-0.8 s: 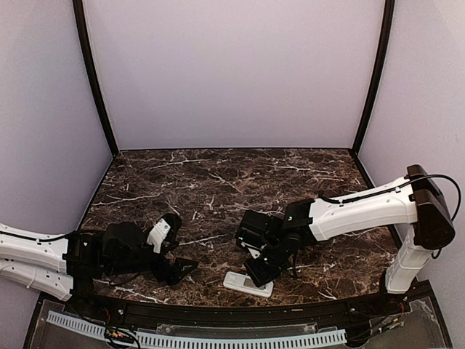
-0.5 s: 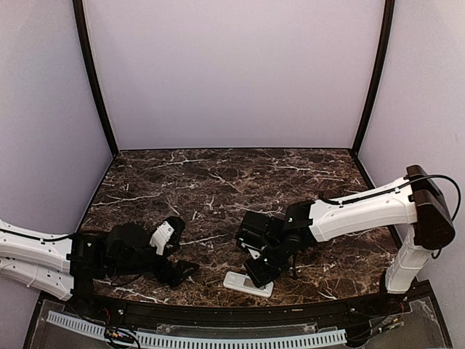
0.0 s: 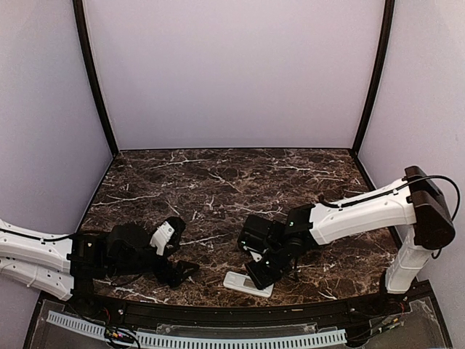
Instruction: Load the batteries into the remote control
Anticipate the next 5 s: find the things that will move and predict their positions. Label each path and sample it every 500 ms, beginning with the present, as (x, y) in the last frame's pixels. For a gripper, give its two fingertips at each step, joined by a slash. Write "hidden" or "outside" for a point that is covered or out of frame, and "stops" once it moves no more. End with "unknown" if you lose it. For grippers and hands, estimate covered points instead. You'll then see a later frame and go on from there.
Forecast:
white remote control: (248, 284) (248, 284) (248, 284) (248, 284) (249, 286) (249, 287) (250, 285) (250, 282) (235, 247) (223, 224) (219, 219)
robot's left gripper: (180, 247)/(199, 267) (180, 247)/(199, 267) (175, 240)/(195, 260) (161, 235)/(184, 252) (159, 235)/(182, 252) (159, 236)/(182, 253) (159, 236)/(182, 254) (162, 236)/(183, 255) (181, 233)/(196, 260) (210, 210)/(218, 243) (227, 211)/(226, 241)
robot's right gripper: (256, 285)/(256, 284) (254, 285)/(254, 284) (229, 277)/(246, 263) (229, 291)/(241, 270) (230, 292)/(237, 278) (230, 291)/(237, 278) (231, 289)/(238, 276) (230, 279)/(238, 266) (220, 237)/(230, 225) (210, 217)/(217, 202) (208, 213)/(213, 197)

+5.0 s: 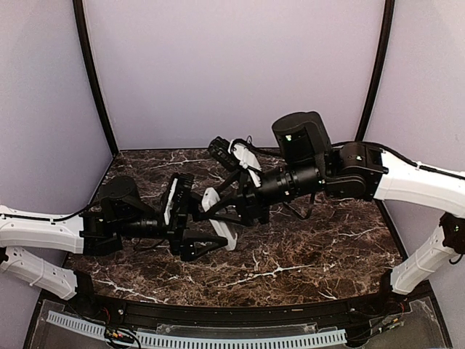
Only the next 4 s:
white remote control: (219, 219) (219, 222) (221, 226) (208, 233) (200, 274) (200, 285) stops
robot's left gripper: (227, 211)/(226, 241) (227, 214)/(226, 233) (227, 218)/(228, 236) (206, 229)/(215, 241) (198, 270)/(205, 285) (198, 279)/(201, 294) (199, 277)/(203, 300) (215, 235)/(230, 262) (106, 183)/(133, 177)
robot's right gripper: (208, 213)/(213, 197) (208, 216)/(212, 199) (207, 223)/(216, 194) (238, 196)/(257, 171) (263, 206)/(284, 185) (275, 210)/(296, 189) (277, 209)/(298, 188) (300, 173)/(325, 167) (347, 186)/(369, 195)

